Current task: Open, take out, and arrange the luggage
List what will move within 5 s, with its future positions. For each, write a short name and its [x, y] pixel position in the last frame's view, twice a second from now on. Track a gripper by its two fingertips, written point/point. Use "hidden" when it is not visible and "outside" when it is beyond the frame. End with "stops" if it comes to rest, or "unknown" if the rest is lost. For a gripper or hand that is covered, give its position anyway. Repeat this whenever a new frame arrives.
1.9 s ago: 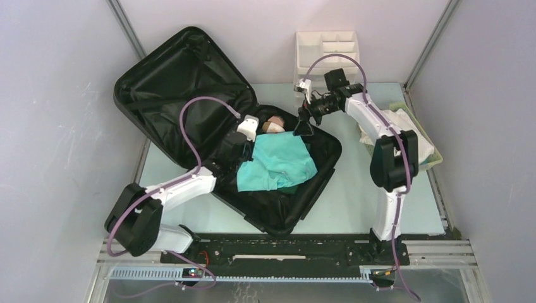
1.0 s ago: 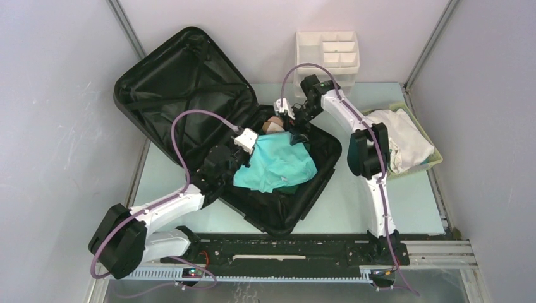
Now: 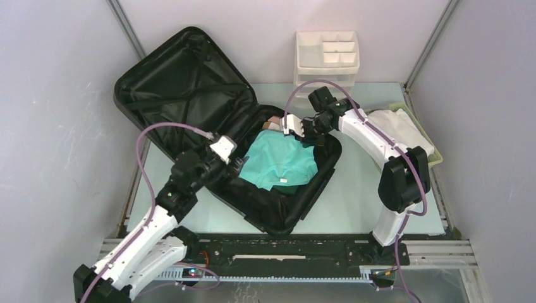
turquoise garment: [278, 161] [277, 162] [276, 162] [277, 163] [281, 161] [301, 151] [327, 142] [360, 127] [382, 108] [396, 111] [402, 119]
robot's left gripper: [231, 140]/[249, 156] [251, 123]/[267, 130] [261, 132]/[274, 133] [272, 140]/[276, 143] [269, 138]/[269, 138] [278, 125]/[278, 125] [330, 102]/[330, 102] [352, 88]/[352, 88] [381, 57]/[381, 57] [384, 71]/[384, 71] [345, 57]/[359, 56]
robot's right gripper: [303, 146]/[303, 146] [302, 149]/[302, 149] [302, 150]/[302, 150] [303, 148]/[303, 148] [309, 145]/[309, 145] [325, 118]/[325, 118] [382, 125]/[382, 125] [400, 126]/[400, 126] [436, 97]/[436, 97] [452, 92]/[452, 92] [453, 107]/[453, 107]

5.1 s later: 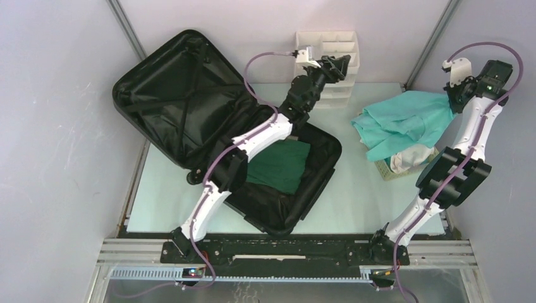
turquoise garment: [403, 122] [407, 121] [402, 123] [395, 125] [386, 130] [383, 130] [383, 130] [386, 132] [395, 132] stops
robot's left gripper: [336, 56]/[350, 55] [301, 84]/[315, 89] [268, 129]/[280, 136] [257, 146]/[269, 151] [255, 150]/[267, 155] [256, 151]/[268, 156] [253, 150]/[265, 156] stops
robot's right gripper: [454, 106]/[454, 106] [459, 103]/[459, 103] [441, 102]/[441, 102] [393, 115]/[393, 115] [369, 144]/[373, 139] [387, 114]/[401, 102] [384, 119]/[399, 117] [395, 120]/[396, 120] [418, 115]/[418, 115] [408, 127]/[423, 121] [401, 123]/[407, 119]

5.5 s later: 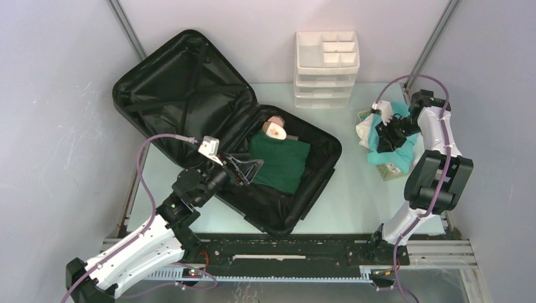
dark green garment: [276, 164] [276, 164] [276, 164] [276, 164] [276, 164] [277, 165] [279, 165] [280, 162] [289, 154] [309, 139] [333, 128]
white bottle with tan cap: [275, 131] [275, 131] [275, 131] [275, 131] [275, 131] hidden hidden hidden hidden hidden [280, 144]
robot's left gripper: [250, 154]/[262, 160] [244, 156]/[256, 161] [234, 163]/[249, 169] [235, 167]/[251, 172] [231, 171]/[248, 172] [205, 166]/[223, 167] [202, 171]/[220, 171] [202, 171]/[219, 172] [202, 171]/[220, 171] [205, 168]/[223, 168] [210, 165]/[227, 167]
robot's right gripper: [377, 151]/[381, 147] [374, 136]/[383, 122] [320, 154]/[324, 134] [284, 156]/[290, 142] [267, 171]/[270, 158] [249, 184]/[252, 169] [250, 175]/[251, 173] [251, 172]/[251, 171] [267, 142]/[267, 141] [300, 114]/[300, 113] [345, 105]/[346, 104]

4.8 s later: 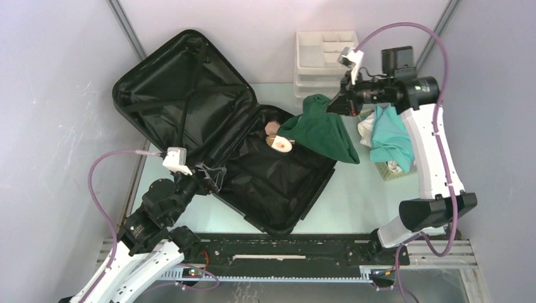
dark green garment: [321, 130] [353, 126] [368, 123] [383, 122] [394, 125] [397, 135] stops
robot's left gripper: [207, 166]/[225, 167] [218, 160]/[234, 163] [223, 159]/[239, 163] [221, 162]/[237, 166] [221, 164]/[235, 168] [226, 165]/[241, 168] [240, 96]/[252, 94] [233, 52]/[235, 43] [236, 57]/[241, 54] [237, 126]/[249, 126] [234, 135]/[248, 135]
robot's right gripper: [325, 109]/[326, 108] [372, 101]/[373, 101] [381, 99]/[382, 99] [387, 101]/[388, 100] [422, 97]/[423, 96] [420, 123]/[434, 122] [403, 103]/[425, 95] [356, 129]/[371, 118] [350, 110]/[363, 101] [331, 79]/[343, 63] [330, 75]/[336, 62]

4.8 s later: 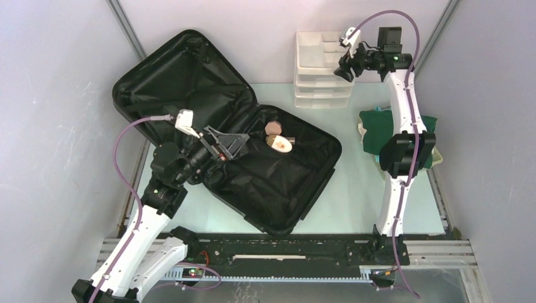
white plastic drawer organizer: [326, 69] [326, 69] [330, 73] [334, 78] [339, 83] [340, 82] [342, 82] [345, 81] [349, 80] stops
robot's left gripper: [234, 134]/[247, 135] [235, 135]/[249, 135] [247, 141]/[261, 145] [262, 141]/[278, 147] [295, 110]/[304, 105] [321, 89]/[325, 84] [326, 86]/[329, 79] [330, 78]/[332, 74] [323, 81]/[323, 80] [314, 92]/[316, 84] [302, 91]/[308, 83]
robot's right gripper: [334, 73]/[341, 59] [325, 76]/[330, 65] [324, 75]/[324, 75] [329, 82]/[329, 82] [335, 78]/[335, 78] [335, 77]/[335, 77] [334, 76]/[334, 76] [337, 73]/[337, 73] [342, 71]/[342, 71] [345, 74]/[345, 74] [341, 78]/[346, 74]

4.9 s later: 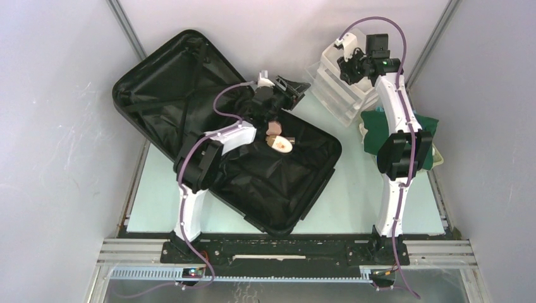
white bottle with tan cap: [280, 144] [280, 144] [280, 144] [280, 144] [280, 144] [279, 144] [279, 145] [280, 140] [288, 123] [304, 104] [316, 93]
robot's left gripper: [304, 93]/[309, 84] [281, 99]/[291, 96] [256, 135]/[270, 136] [229, 150]/[251, 150] [218, 164]/[239, 163] stops
robot's right gripper: [342, 77]/[346, 73] [341, 79]/[342, 78] [337, 80]/[351, 66] [312, 141]/[315, 124] [278, 131]/[283, 120] [278, 142]/[283, 133] [277, 147]/[279, 144] [280, 144]/[280, 144] [290, 119]/[290, 119] [305, 103]/[305, 102] [321, 88]/[321, 88]

